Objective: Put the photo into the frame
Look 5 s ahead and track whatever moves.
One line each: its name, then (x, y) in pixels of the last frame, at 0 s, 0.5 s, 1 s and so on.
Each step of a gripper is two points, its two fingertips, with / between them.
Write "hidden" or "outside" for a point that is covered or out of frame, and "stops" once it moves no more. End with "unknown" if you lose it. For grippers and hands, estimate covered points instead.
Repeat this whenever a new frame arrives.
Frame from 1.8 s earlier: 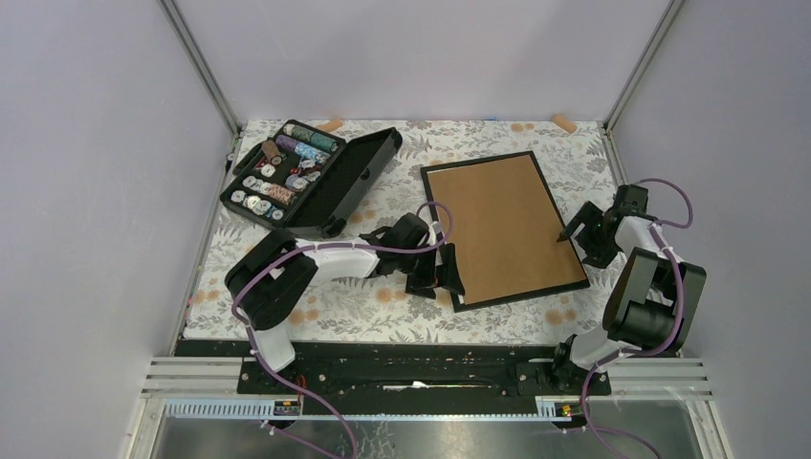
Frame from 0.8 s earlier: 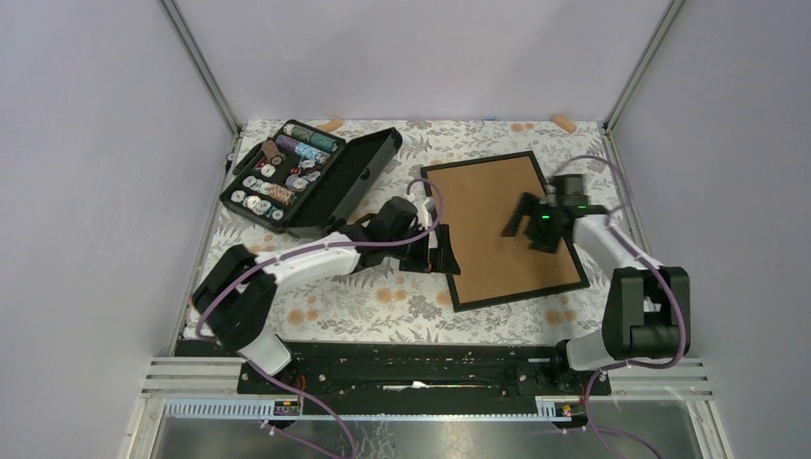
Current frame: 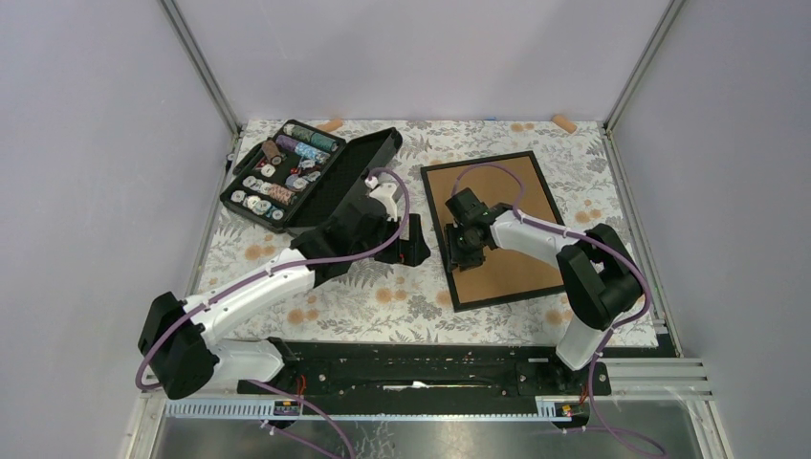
robot's left gripper: (397, 246)/(429, 251) (392, 242)/(425, 248) (389, 239)/(422, 246) (386, 237)/(419, 244) (387, 245)/(419, 250) (394, 257)/(425, 259) (409, 279)/(429, 276) (427, 270)/(448, 266) (434, 267)/(447, 262) (444, 263)/(457, 256) (445, 262)/(451, 258)
robot's right gripper: (448, 269)/(459, 268) (453, 270)/(460, 269) (453, 270)/(458, 269) (455, 272)/(458, 272) (455, 271)/(457, 271) (456, 272)/(456, 272) (456, 271)/(456, 271) (457, 271)/(457, 271) (460, 271)/(460, 271) (463, 271)/(463, 271) (466, 278)/(472, 278)

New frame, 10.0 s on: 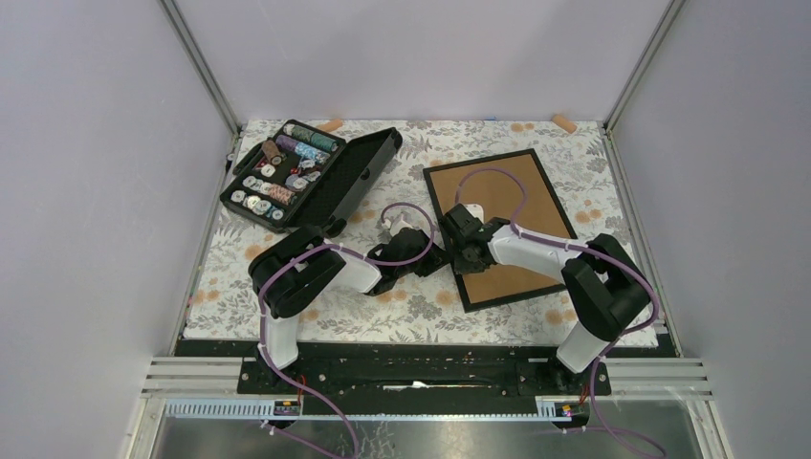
black picture frame with brown backing: (504, 228) (504, 228) (504, 228) (504, 228) (496, 238) (486, 264) stops
robot's left gripper: (446, 262)/(449, 259) (446, 262)/(449, 259) (428, 275)/(437, 272) (407, 274)/(421, 272) (404, 272)/(421, 270) (407, 273)/(421, 270) (405, 275)/(413, 271) (410, 270)/(417, 266) stops
robot's right gripper: (464, 270)/(469, 270) (465, 270)/(471, 269) (464, 262)/(483, 261) (449, 259)/(460, 257) (447, 266)/(451, 265) (443, 316)/(460, 313) (436, 281)/(445, 278) (428, 278)/(435, 276) stops

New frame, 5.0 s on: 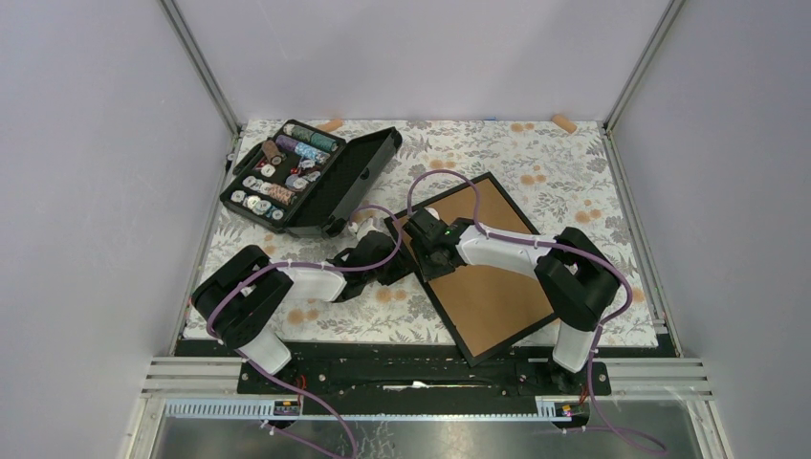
black picture frame with brown backing: (485, 265) (485, 265) (485, 265) (485, 265) (485, 265) (485, 265) (485, 265) (485, 265) (487, 244) (489, 234) (489, 232)
robot's left gripper: (410, 269)/(415, 266) (410, 270)/(414, 267) (410, 270)/(414, 267) (410, 269)/(414, 267) (400, 269)/(411, 265) (380, 265)/(392, 261) (381, 258)/(393, 254) (363, 268)/(376, 262) (358, 268)/(371, 261) (359, 269)/(373, 262) (363, 268)/(378, 260)
robot's right gripper: (427, 278)/(436, 275) (429, 278)/(437, 275) (431, 279)/(439, 275) (430, 277)/(444, 272) (433, 281)/(452, 276) (432, 293)/(432, 293) (443, 287)/(448, 282) (425, 303)/(443, 294) (434, 284)/(434, 284) (441, 283)/(441, 283) (426, 282)/(455, 267)

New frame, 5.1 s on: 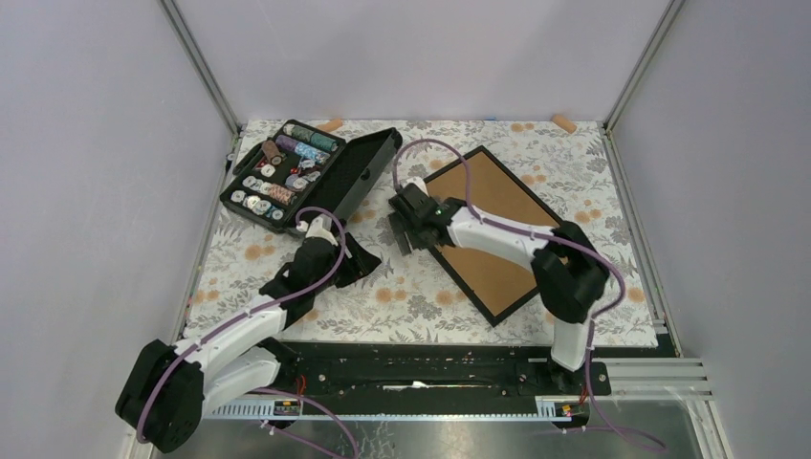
black picture frame with brown backing: (489, 232) (490, 233) (493, 244) (494, 252) (494, 252) (494, 252) (495, 252) (495, 251) (499, 246) (500, 246) (509, 243)
robot's left gripper: (362, 267)/(379, 259) (357, 270)/(379, 262) (359, 275)/(380, 266) (387, 269)/(398, 261) (398, 257)/(405, 251) (382, 261)/(395, 255) (375, 270)/(389, 265) (373, 274)/(387, 268) (373, 275)/(387, 269) (377, 281)/(393, 277) (380, 277)/(398, 274)
robot's right gripper: (408, 246)/(435, 235) (419, 233)/(423, 231) (429, 270)/(429, 270) (432, 288)/(444, 278) (413, 264)/(416, 261) (412, 268)/(415, 265) (413, 267)/(413, 267) (414, 262)/(414, 262) (419, 255)/(419, 255) (421, 256)/(421, 256) (428, 251)/(428, 251)

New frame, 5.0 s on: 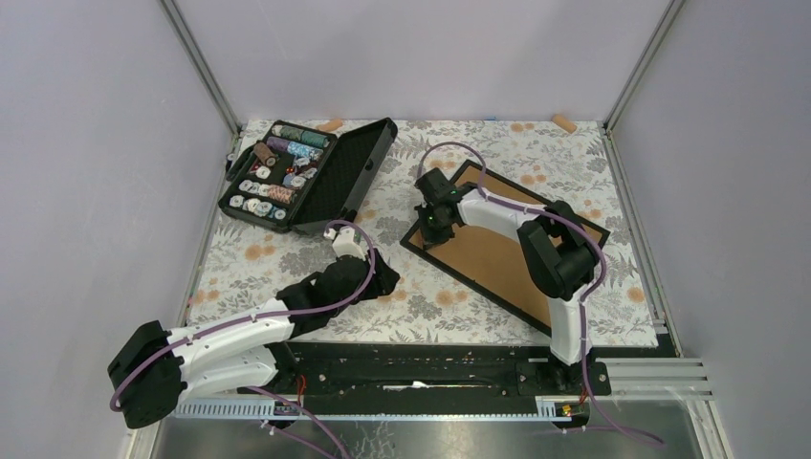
black picture frame with brown backing: (509, 243) (509, 243) (507, 244) (502, 245) (495, 248) (490, 254) stops
robot's left gripper: (380, 277)/(398, 274) (380, 277)/(398, 274) (382, 277)/(402, 274) (383, 275)/(403, 272) (371, 275)/(391, 271) (363, 290)/(379, 281) (382, 309)/(394, 297) (385, 295)/(393, 282) (386, 290)/(393, 280) (390, 287)/(394, 279) (392, 286)/(394, 281)
robot's right gripper: (428, 251)/(428, 251) (439, 239)/(439, 239) (439, 257)/(445, 253) (422, 263)/(430, 256) (420, 271)/(427, 263) (422, 293)/(423, 289) (420, 291)/(428, 281) (411, 282)/(419, 273) (412, 287)/(416, 282) (413, 286)/(417, 281) (418, 283)/(419, 281)

